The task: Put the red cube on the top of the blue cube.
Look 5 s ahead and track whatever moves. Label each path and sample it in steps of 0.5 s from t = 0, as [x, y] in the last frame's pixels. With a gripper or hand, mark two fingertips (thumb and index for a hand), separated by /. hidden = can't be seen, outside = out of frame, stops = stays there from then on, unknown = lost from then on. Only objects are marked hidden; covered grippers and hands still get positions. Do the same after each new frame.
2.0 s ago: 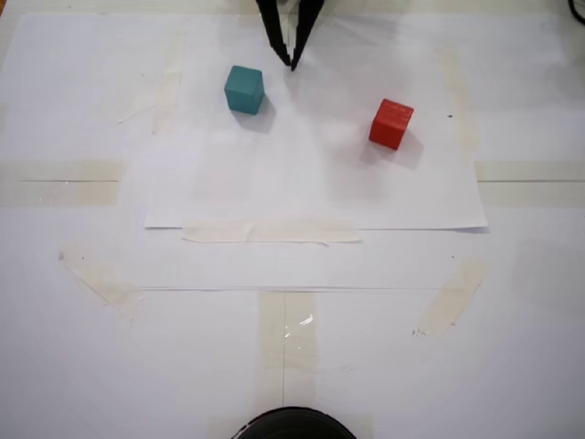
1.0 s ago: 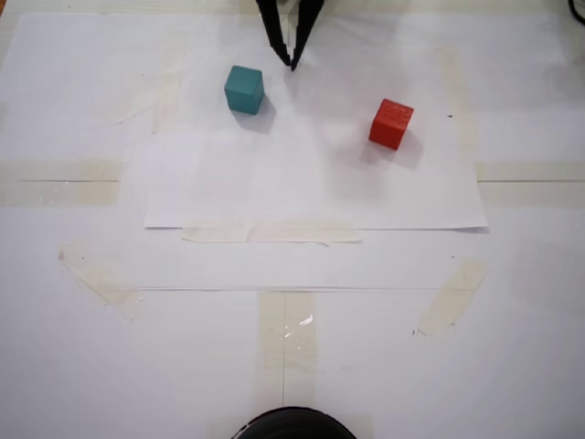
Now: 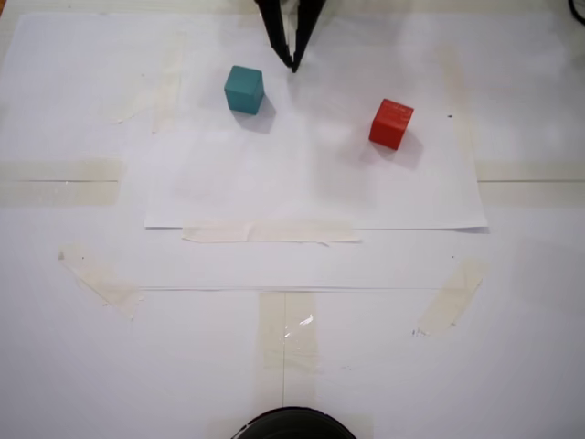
red cube: [391, 123] [391, 123] [391, 123] [391, 123] [391, 123] [391, 123] [391, 123] [391, 123] [390, 123] [388, 123] [390, 103]
black robot gripper: [290, 66]/[294, 71] [305, 57]/[309, 63] [323, 20]/[329, 27] [382, 46]/[388, 51] [398, 68]/[411, 73] [374, 92]/[422, 94] [360, 112]/[416, 117] [359, 122]/[411, 127] [364, 124]/[409, 129] [369, 124]/[407, 131] [370, 107]/[409, 114]

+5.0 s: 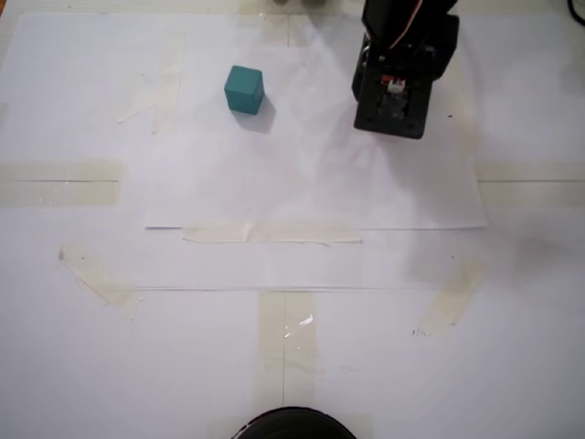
red cube: [390, 103] [343, 90] [285, 72] [248, 58] [238, 52] [240, 62] [238, 66] stops
black robot gripper: [370, 107]/[409, 114] [322, 99]/[361, 106] [265, 85]/[305, 94] [229, 71]/[269, 78] [220, 62]/[259, 71] [223, 72]/[261, 80] [220, 75]/[257, 84] [220, 80]/[258, 90] [207, 68]/[259, 84] [194, 56]/[260, 78] [181, 44]/[261, 72]

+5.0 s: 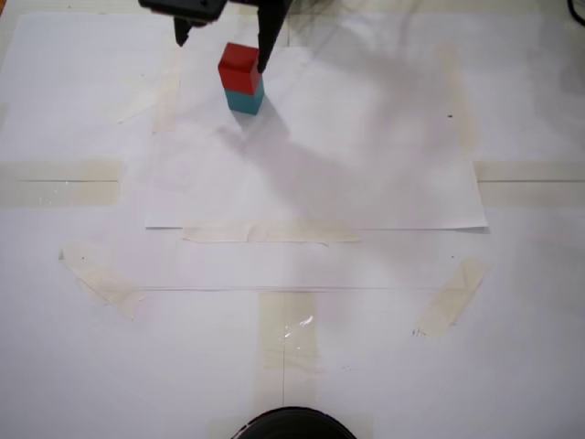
red cube: [239, 69] [239, 69] [239, 69] [251, 72] [263, 75] [268, 76] stops
blue cube: [244, 90] [244, 90] [244, 90] [316, 109] [388, 128] [417, 135] stops
black robot gripper: [181, 44]/[261, 72] [255, 27]/[298, 45] [328, 11]/[336, 18] [326, 12]/[334, 19] [324, 13]/[331, 20] [308, 17]/[325, 23] [251, 12]/[306, 11] [248, 5]/[302, 0] [232, 30]/[293, 19] [232, 61]/[290, 50] [236, 69]/[292, 60]
human hand: outside outside [190, 20]/[167, 45] [178, 15]/[156, 31] [165, 9]/[145, 17] outside outside outside outside outside outside

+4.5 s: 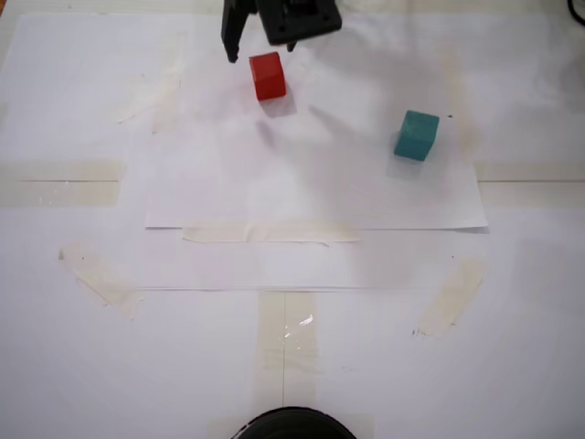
red cube: [268, 76] [268, 76] [268, 76] [270, 76] [278, 76] [291, 71] [318, 64] [363, 61] [387, 61] [413, 80] [422, 90]
black robot gripper: [232, 61]/[290, 50] [236, 69]/[292, 60] [241, 77]/[294, 69] [247, 83]/[296, 77] [259, 85]/[297, 78] [272, 82]/[309, 71] [295, 78]/[335, 58] [337, 77]/[380, 52] [360, 76]/[405, 56] [385, 93]/[434, 73] [396, 100]/[443, 86]

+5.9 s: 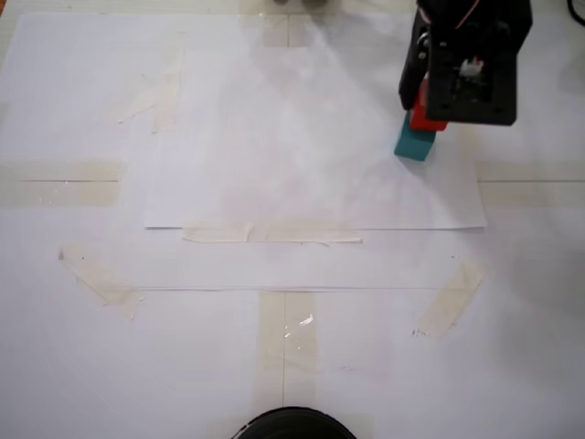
red cube: [431, 105] [428, 110] [425, 115] [423, 119] [428, 119] [432, 121] [428, 120] stops
black robot gripper: [408, 109]/[452, 108] [405, 113]/[449, 113] [402, 118]/[447, 119] [399, 122]/[445, 123] [404, 124]/[450, 125] [405, 127]/[453, 126] [389, 124]/[451, 127] [380, 125]/[456, 132] [378, 119]/[471, 128] outside outside

